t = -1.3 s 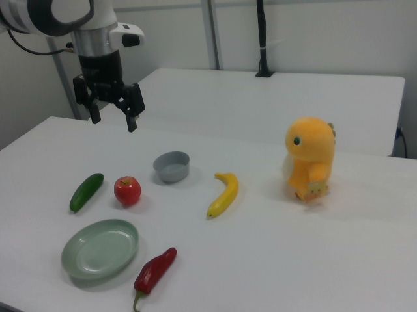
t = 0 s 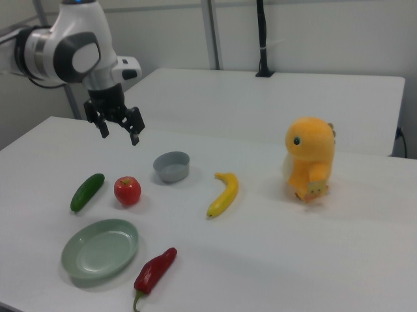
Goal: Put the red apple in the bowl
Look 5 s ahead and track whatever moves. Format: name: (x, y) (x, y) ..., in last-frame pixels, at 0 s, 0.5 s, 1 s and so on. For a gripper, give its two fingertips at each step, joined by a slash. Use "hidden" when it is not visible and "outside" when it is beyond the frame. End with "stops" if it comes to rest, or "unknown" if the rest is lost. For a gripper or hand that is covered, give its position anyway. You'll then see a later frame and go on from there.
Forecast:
red apple: (128, 191) (128, 191) (128, 191) (128, 191) (128, 192) (131, 186) (134, 180) (139, 169) (148, 152) (157, 135) (163, 142)
gripper: (136, 143)/(108, 137) (136, 160)/(112, 153) (139, 178)/(116, 173) (144, 189)/(121, 185) (140, 193)/(118, 189) (139, 194)/(120, 190) (141, 191)/(123, 188) (150, 162)/(132, 157) (156, 128)/(137, 123) (169, 131)/(150, 127) (176, 152)/(158, 147)

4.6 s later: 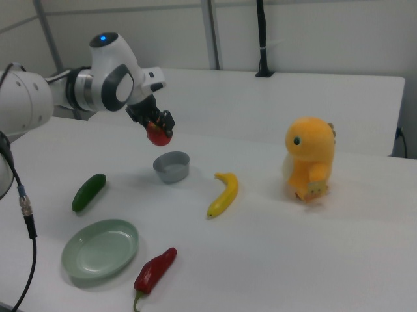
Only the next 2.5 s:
red apple: (159, 132) (163, 145) (168, 157) (171, 161) stops
gripper: (171, 135)/(152, 131) (177, 154)/(159, 150) (180, 162)/(162, 158) (183, 162)/(160, 158) (183, 156)/(160, 152) (170, 115)/(146, 112)

